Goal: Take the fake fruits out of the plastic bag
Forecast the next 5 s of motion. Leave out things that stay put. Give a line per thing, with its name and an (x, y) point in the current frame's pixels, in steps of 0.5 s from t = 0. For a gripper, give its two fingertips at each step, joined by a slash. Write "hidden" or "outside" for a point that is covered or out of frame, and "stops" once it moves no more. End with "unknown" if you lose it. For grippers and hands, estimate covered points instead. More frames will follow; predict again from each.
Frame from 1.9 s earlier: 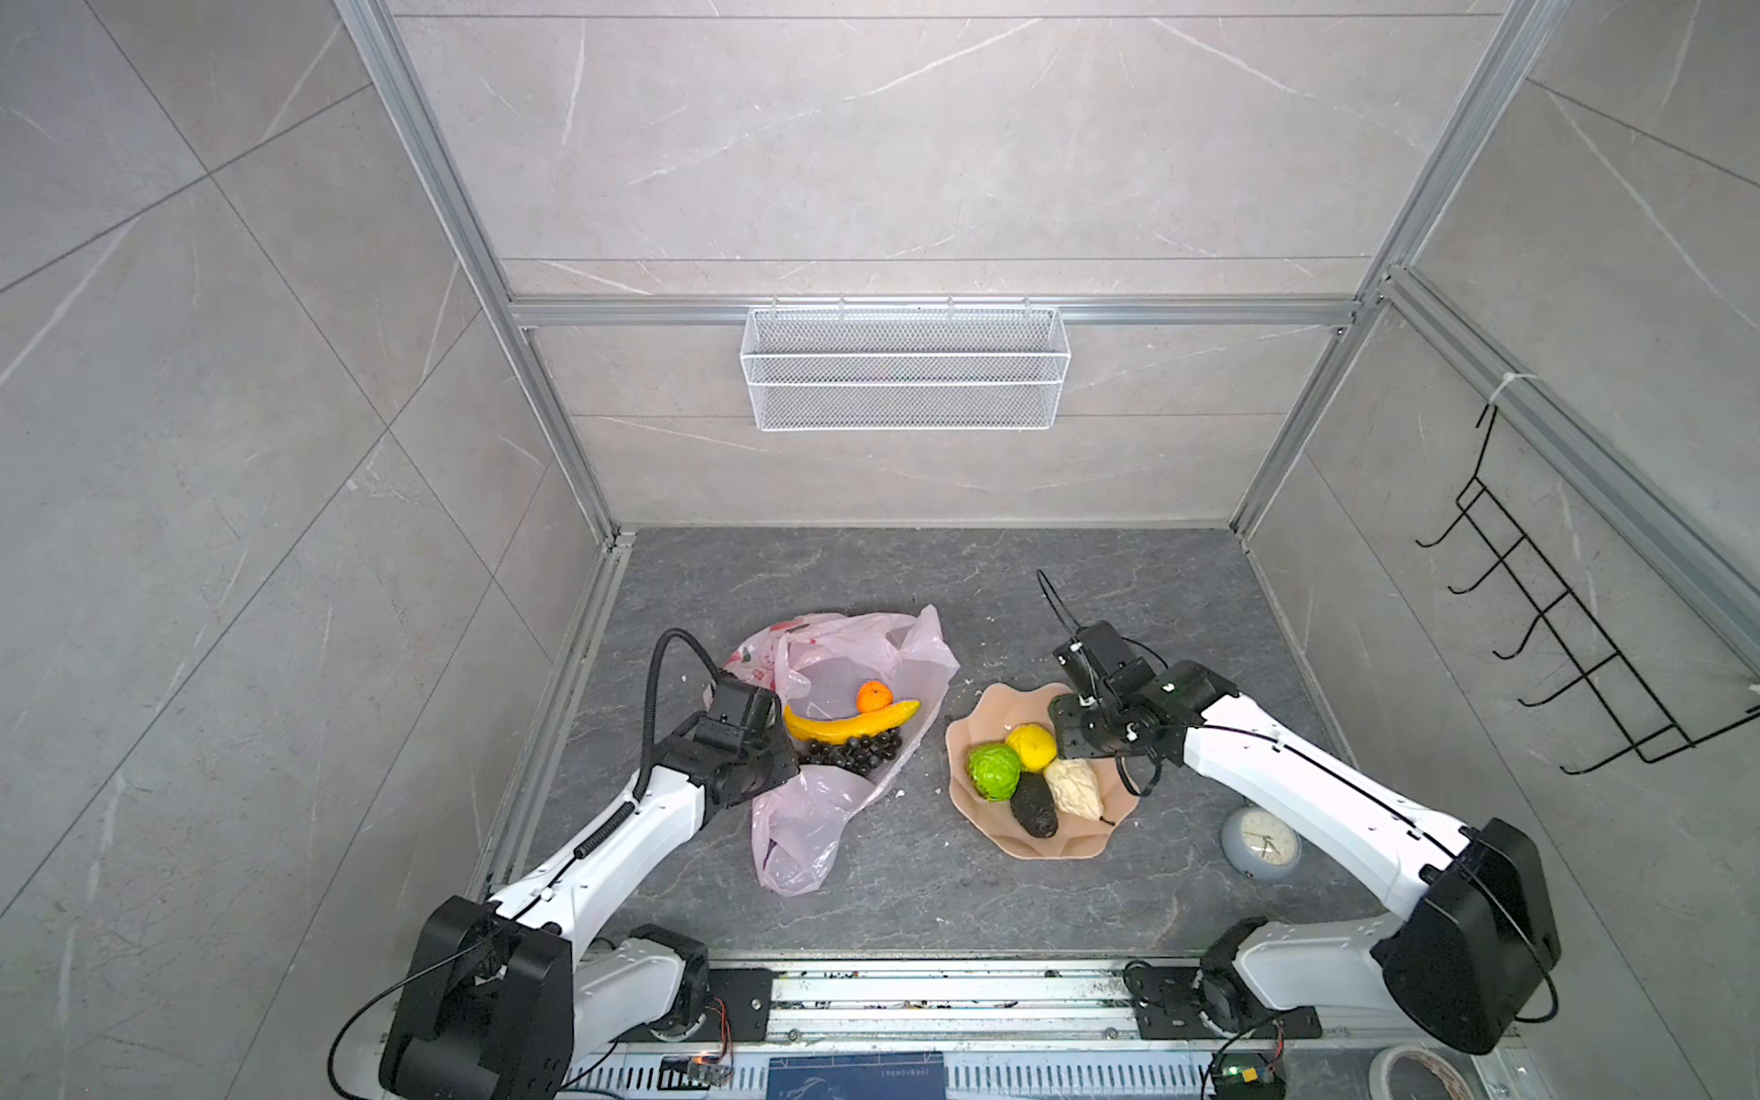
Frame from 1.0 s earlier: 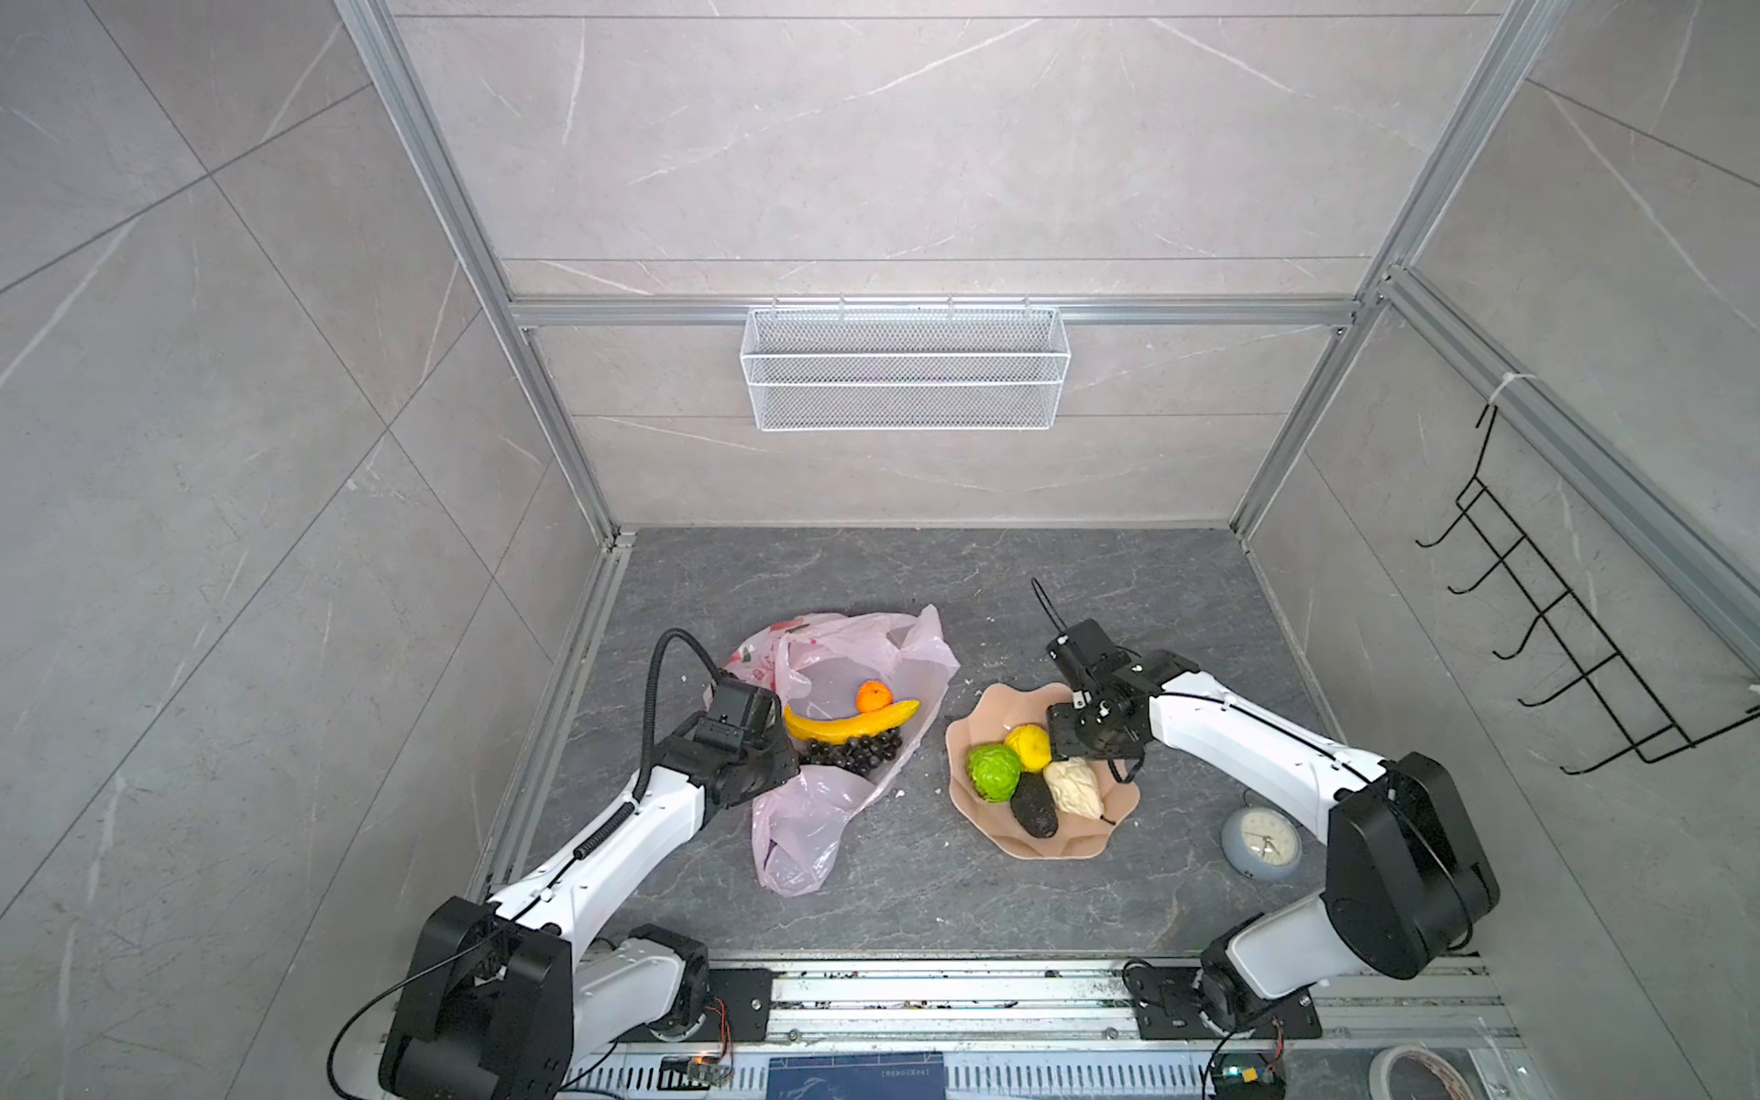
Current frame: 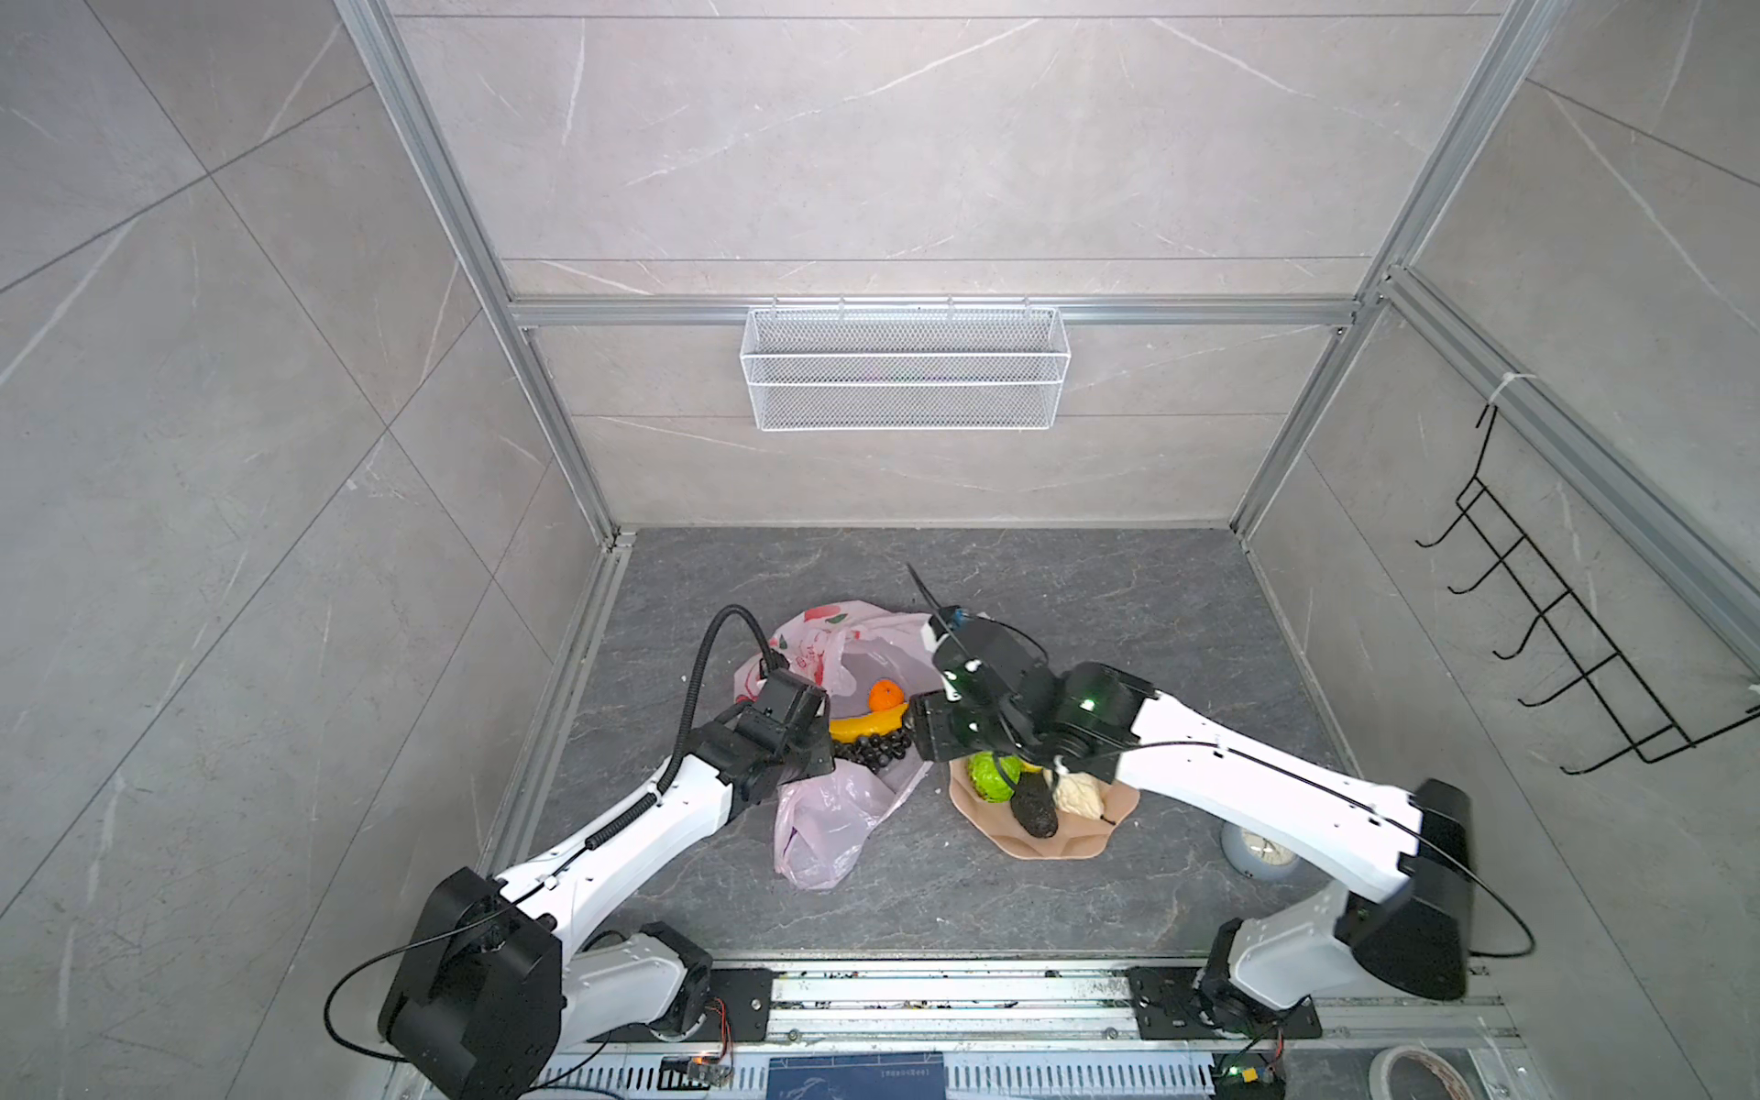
small orange: (885, 696) hidden hidden hidden hidden hidden (982, 734) (1029, 724) (1023, 715) (1004, 718) (1004, 718)
right gripper: (921, 754)/(913, 712) (863, 729)/(855, 696) (883, 707)/(869, 679) (883, 707)/(869, 679) (883, 704)/(872, 679) (895, 708)/(885, 680) (967, 741)/(960, 705) (1041, 743)/(1035, 705) (1032, 731)/(1027, 696) (1008, 725)/(1003, 695) (1004, 722)/(999, 689)

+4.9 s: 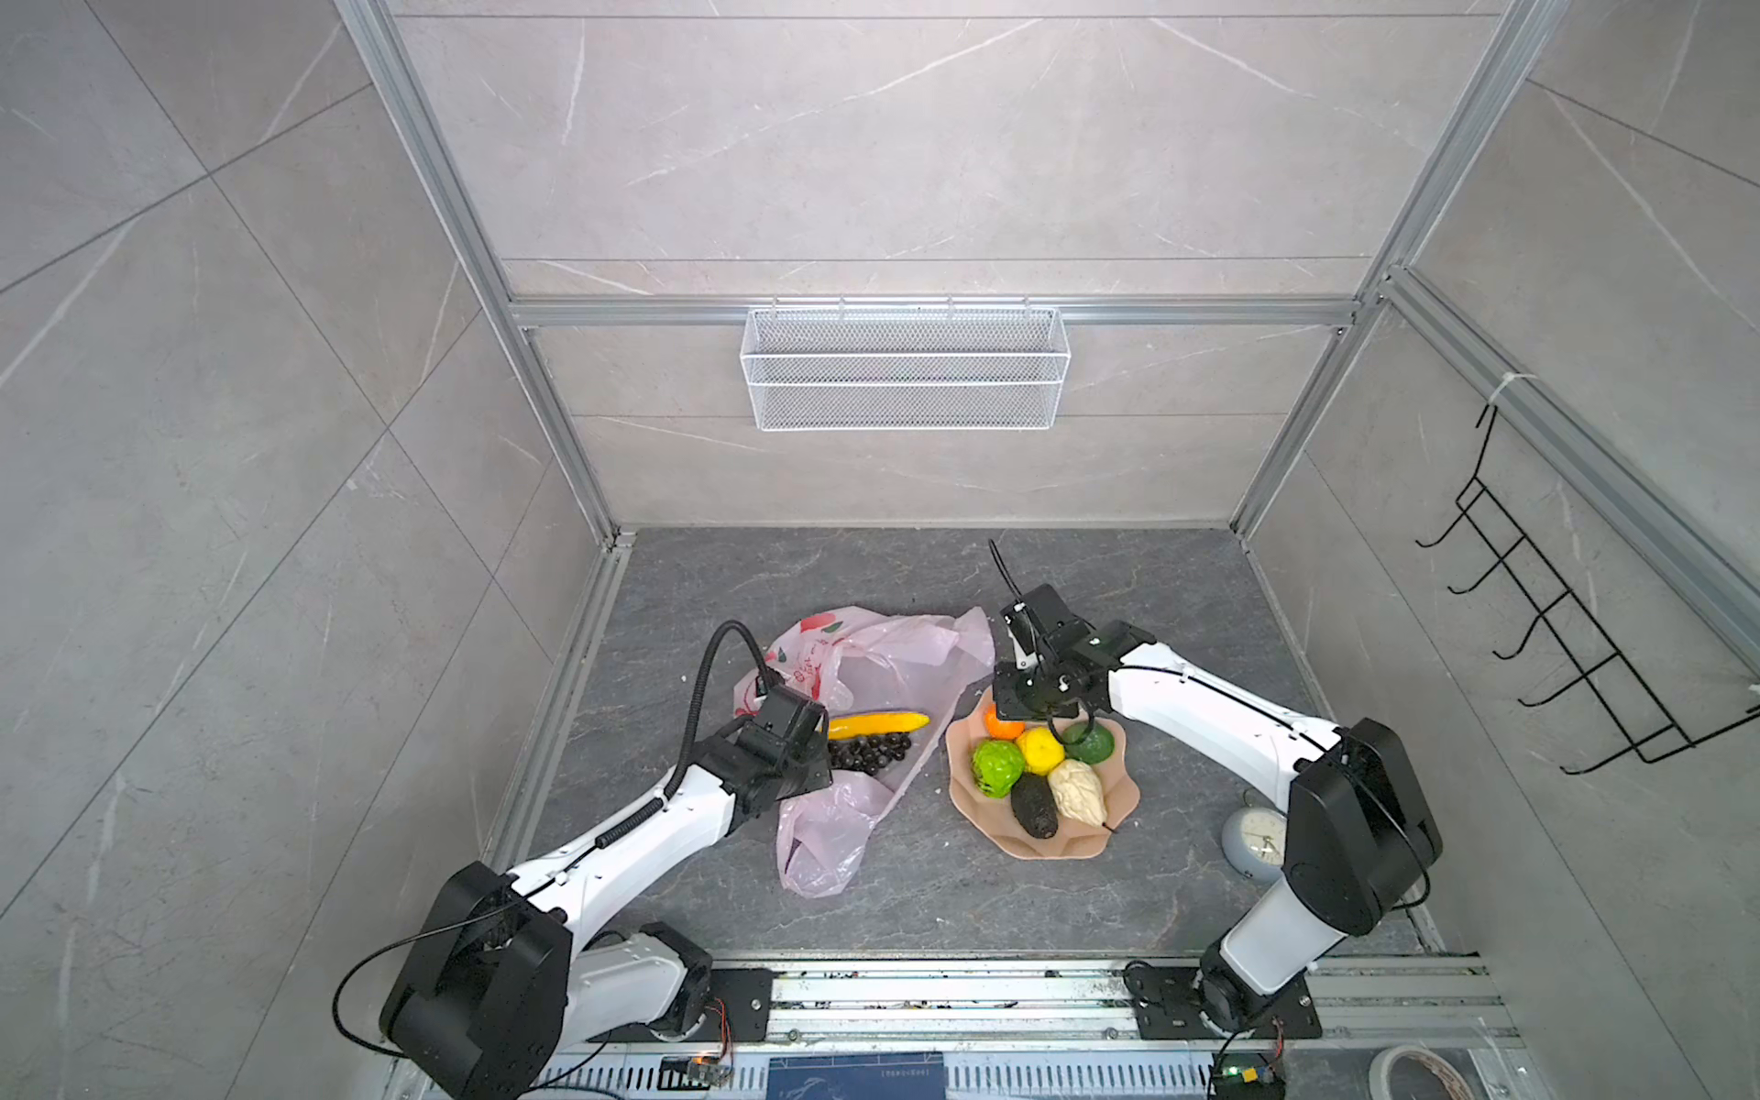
pink plastic bag: (858, 731) (855, 729) (846, 724) (834, 736) stops
yellow banana: (869, 723) (869, 723) (870, 723) (861, 723) (853, 723) (855, 719) (858, 714) (866, 709) (892, 711) (943, 723) (1007, 723)
bunch of dark grapes: (863, 751) (863, 751) (860, 750) (844, 755) stops
right gripper: (1004, 723)/(998, 690) (1007, 718)/(1001, 685) (941, 738)/(931, 702) (901, 740)/(888, 708) (861, 742)/(844, 715) (869, 742)/(856, 714) (878, 741)/(868, 713) (894, 741)/(887, 714) (938, 752)/(944, 725) (1001, 764)/(1012, 740) (1059, 770)/(1070, 748)

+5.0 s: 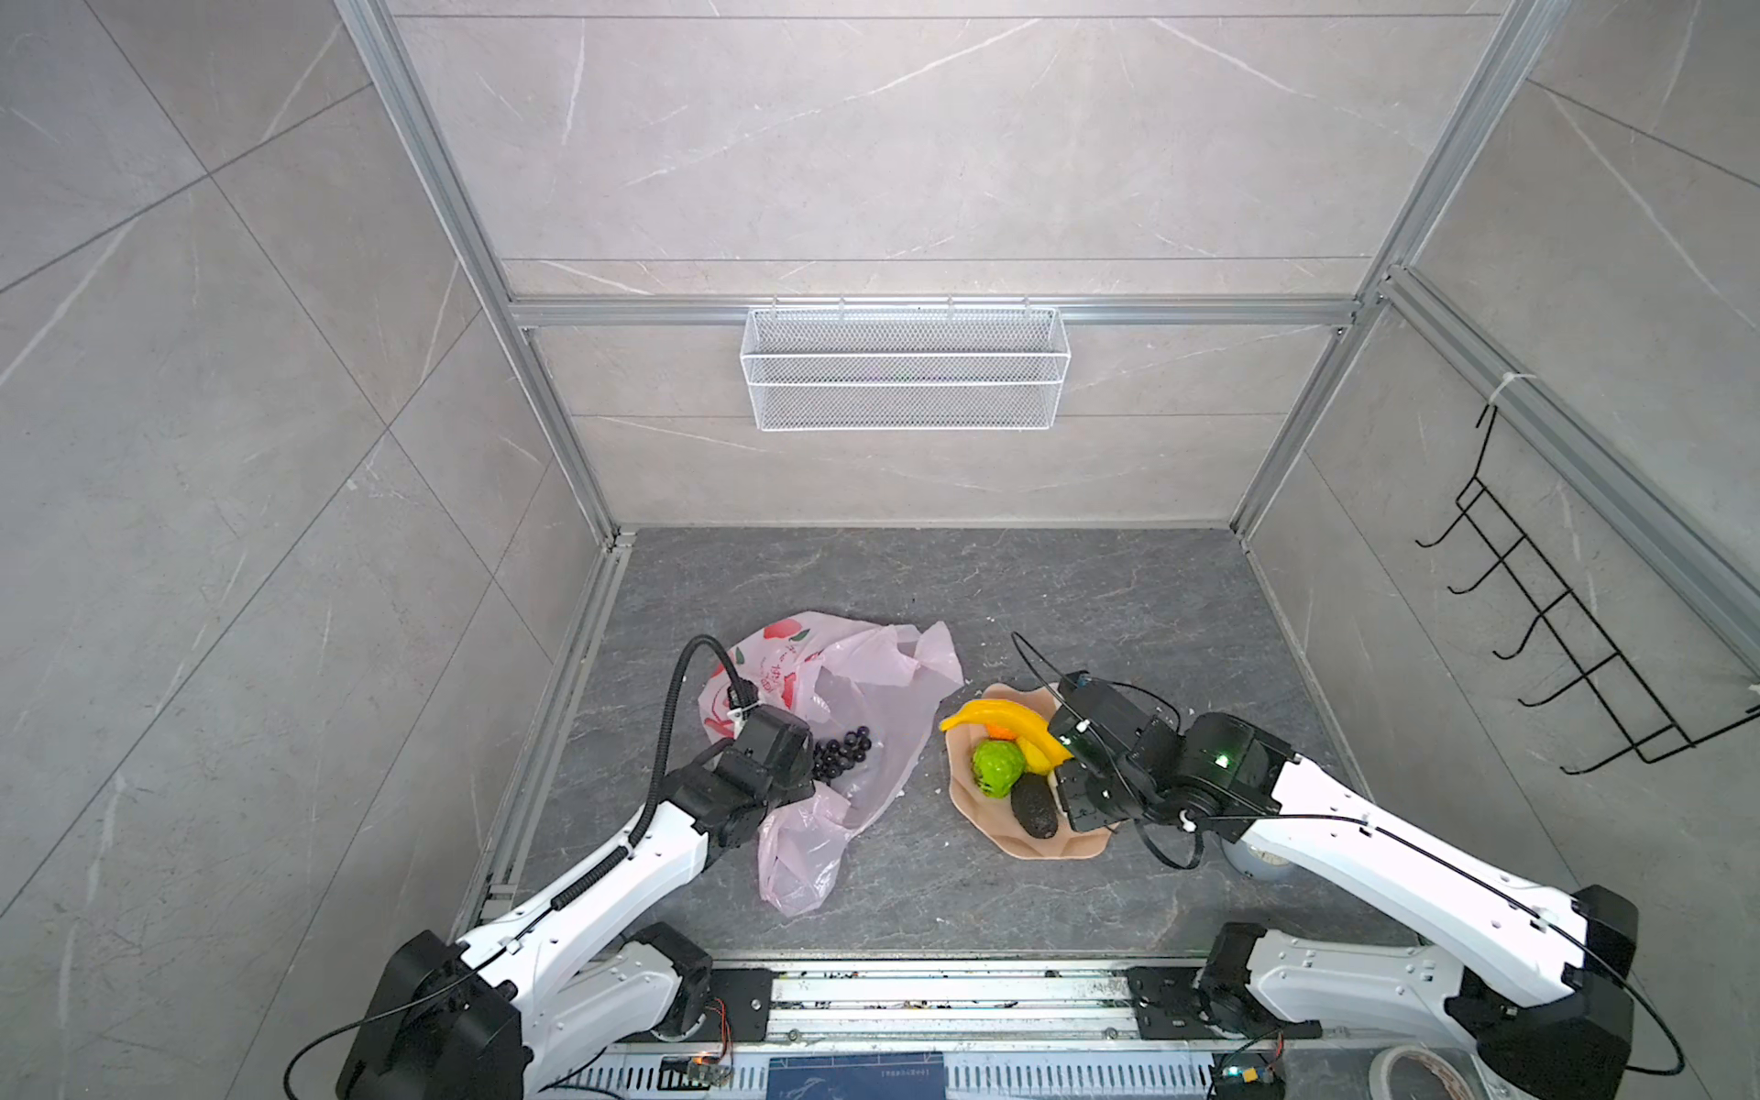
pink plastic bag: (828, 740) (828, 740) (828, 740) (828, 740) (828, 740) (828, 740) (828, 737) (847, 701) (825, 730) (804, 746) (800, 747)
yellow banana: (1007, 723) (1053, 696) (1064, 707) stops
left gripper: (806, 792)/(811, 784) (809, 792)/(814, 784) (809, 792)/(814, 784) (809, 792)/(814, 784) (809, 792)/(814, 784) (809, 792)/(814, 784) (811, 789)/(817, 781) (806, 731)/(811, 723) (777, 783)/(782, 775) (743, 812)/(748, 804) (730, 816)/(735, 807)
right gripper: (1059, 770)/(1070, 748) (1081, 729)/(1095, 707) (1083, 737)/(1094, 715) (1076, 735)/(1088, 713) (1071, 734)/(1082, 710) (1072, 736)/(1083, 705) (1075, 754)/(1083, 715) (921, 773)/(910, 737) (852, 771)/(838, 737) (789, 781)/(773, 748) (745, 786)/(724, 758)

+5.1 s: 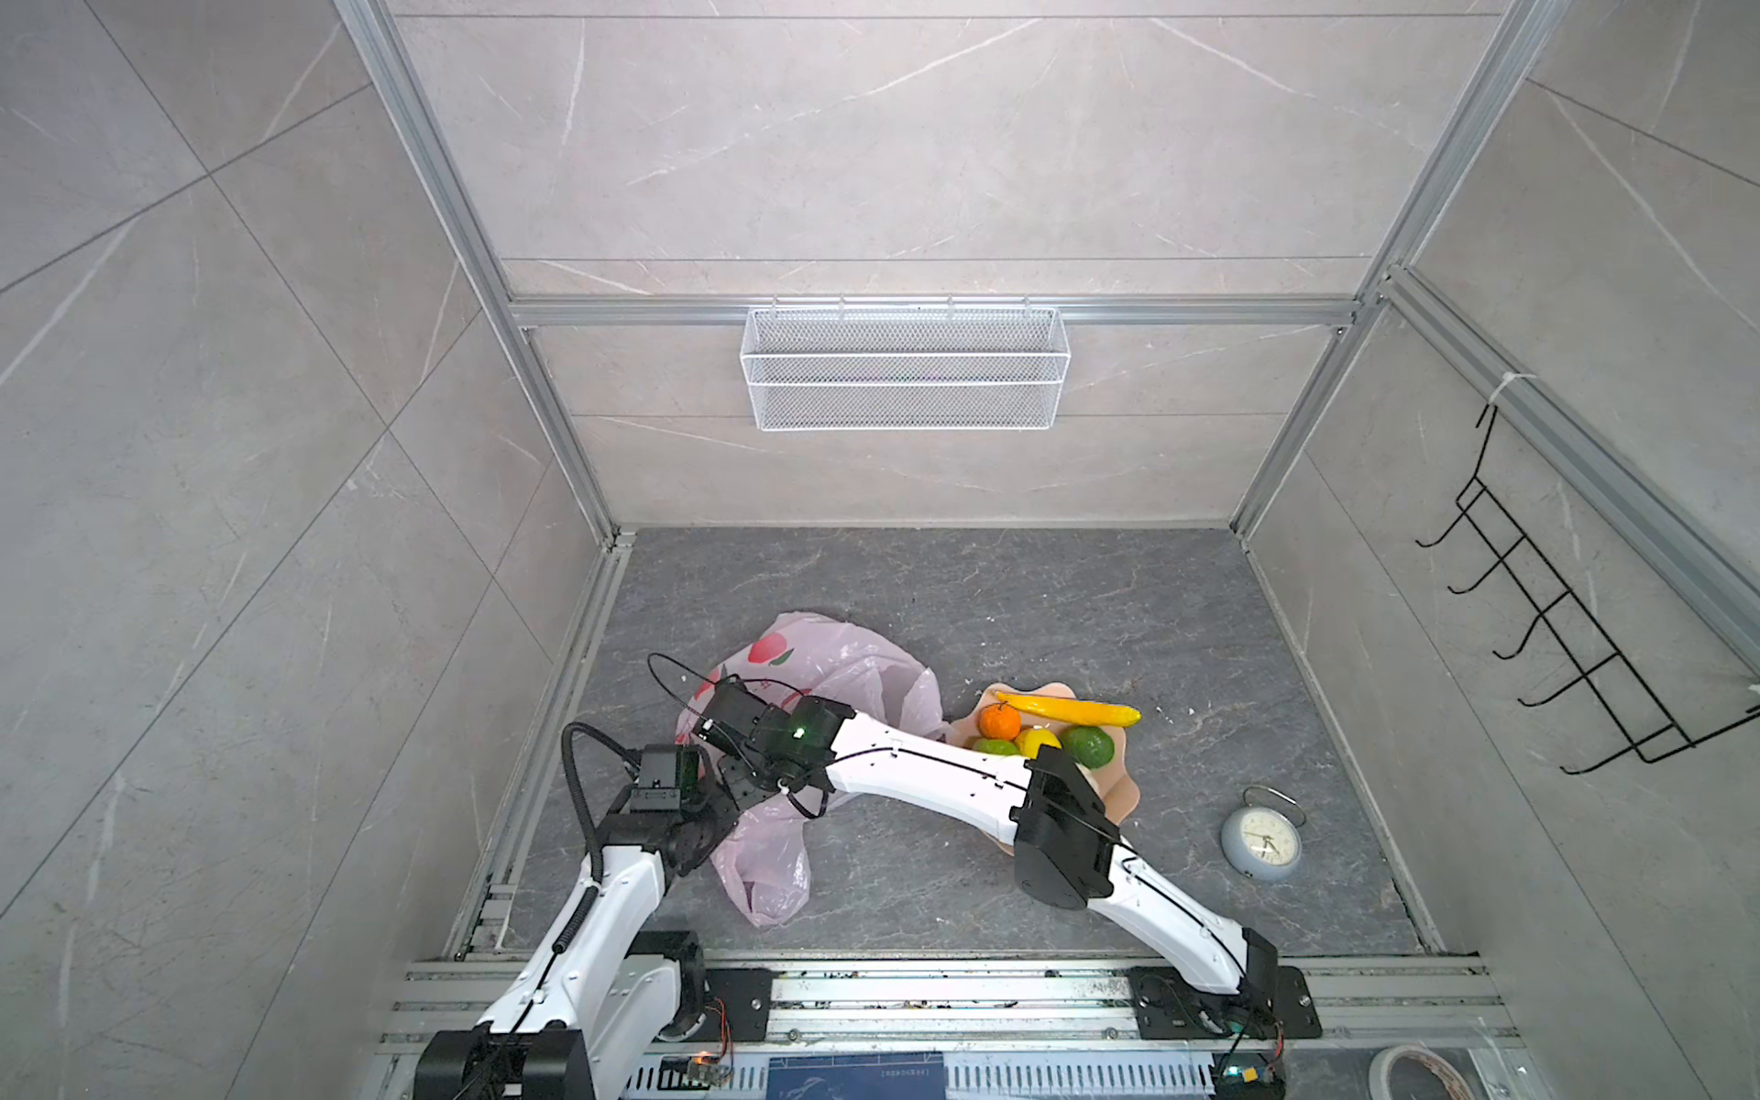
bunch of dark grapes: hidden hidden (855, 720) (858, 715) (855, 712) (855, 709) (855, 712) (838, 722) (824, 729) stops
left gripper: (729, 817)/(734, 808) (729, 817)/(734, 808) (734, 817)/(740, 808) (740, 814)/(745, 806) (740, 814)/(745, 806) (740, 814)/(745, 806) (743, 808)/(748, 800) (744, 794)/(750, 786) (745, 784)/(751, 776) stops
right gripper: (737, 786)/(715, 759) (726, 786)/(704, 759) (737, 778)/(715, 751) (746, 773)/(724, 745) (751, 773)/(729, 745) (762, 767)/(740, 740) (778, 764)/(756, 737) (788, 753)/(763, 726) (793, 748)/(766, 720) (788, 757)/(764, 729) (801, 759)/(779, 732)

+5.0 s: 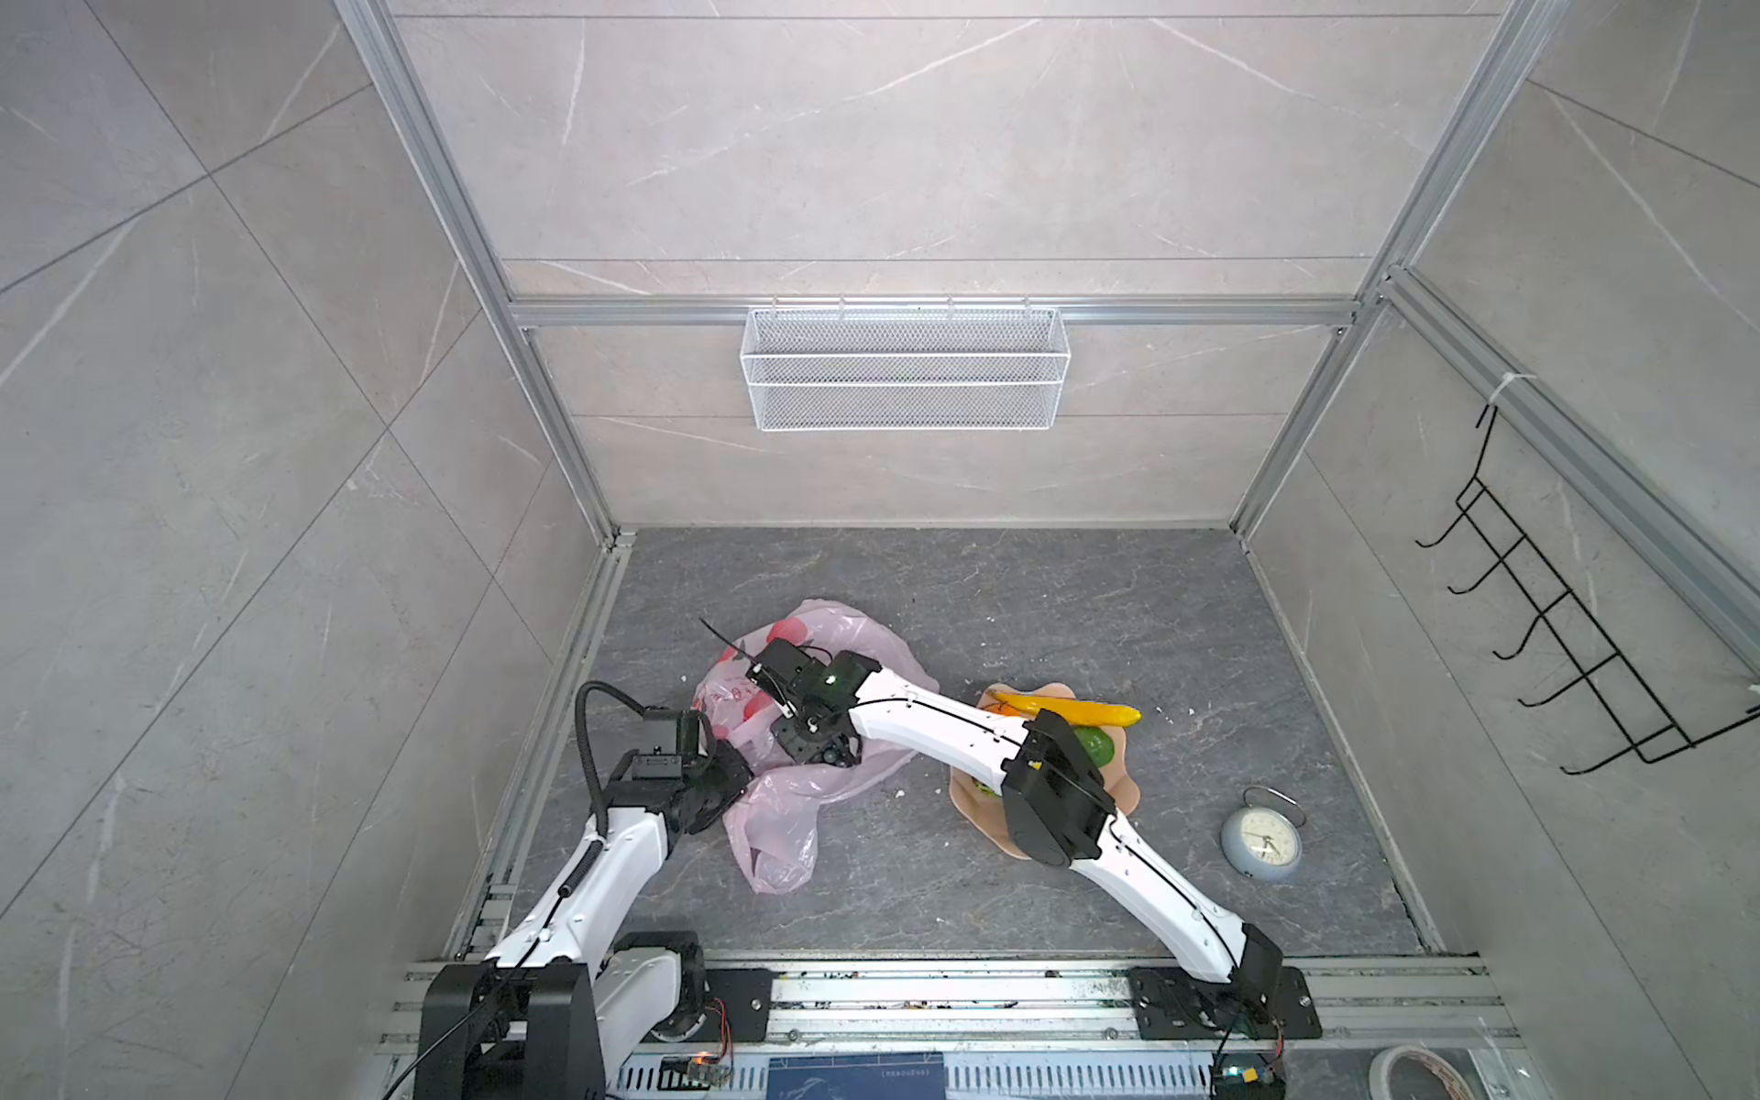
bunch of dark grapes: (828, 742) (828, 745) (822, 737) (851, 688) (981, 731) (1070, 798) (1061, 807) (1046, 811) (1031, 807) stops
right gripper: (800, 759)/(778, 731) (808, 764)/(789, 739) (809, 751)/(792, 729) (842, 684)/(828, 662) (973, 720)/(959, 698) (1067, 793)/(1050, 773) (1056, 803)/(1039, 783) (1038, 808)/(1021, 789) (1022, 800)/(1002, 779) (1021, 791)/(990, 768) (1038, 753)/(1013, 723)

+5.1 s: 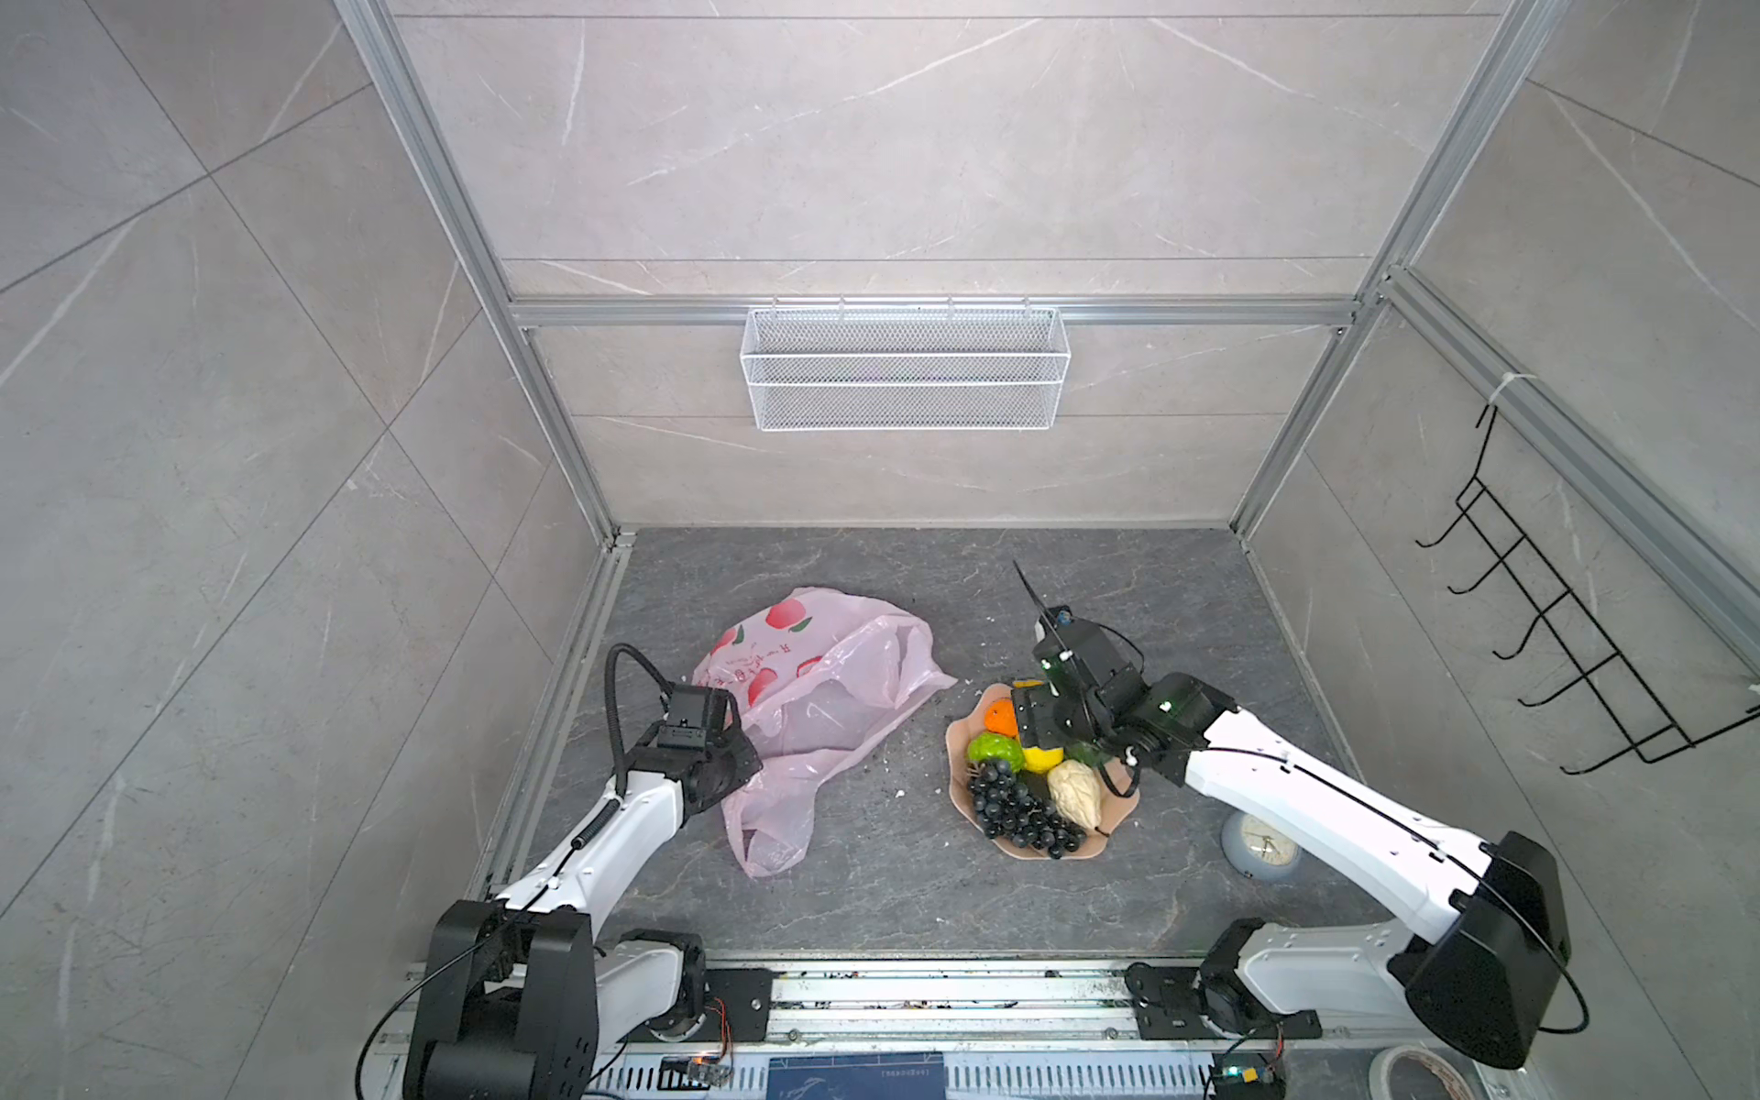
pink plastic bag: (811, 709) (811, 709) (811, 709) (811, 709) (811, 709) (811, 709) (811, 709) (811, 709) (811, 709) (841, 680) (904, 616)
yellow banana: (1073, 701) (1073, 701) (1073, 701) (1073, 701) (1078, 701) (1088, 698) (1093, 685) (1066, 739) (1058, 753) stops
left gripper: (753, 767)/(759, 759) (753, 767)/(759, 759) (753, 767)/(759, 759) (753, 767)/(759, 759) (753, 767)/(759, 759) (753, 767)/(759, 759) (753, 767)/(759, 759) (753, 767)/(759, 759) (753, 767)/(759, 759) (779, 723)/(784, 714) (835, 628)/(836, 617)
right gripper: (1042, 742)/(1020, 712) (1039, 712)/(1012, 685) (1061, 707)/(1048, 679) (1059, 706)/(1056, 680) (1060, 704)/(1065, 682) (1066, 701)/(1074, 679) (1070, 688)/(1079, 666) (1038, 747)/(1049, 725) (1028, 756)/(1039, 734) (1049, 758)/(1053, 733) (1100, 754)/(1088, 723)

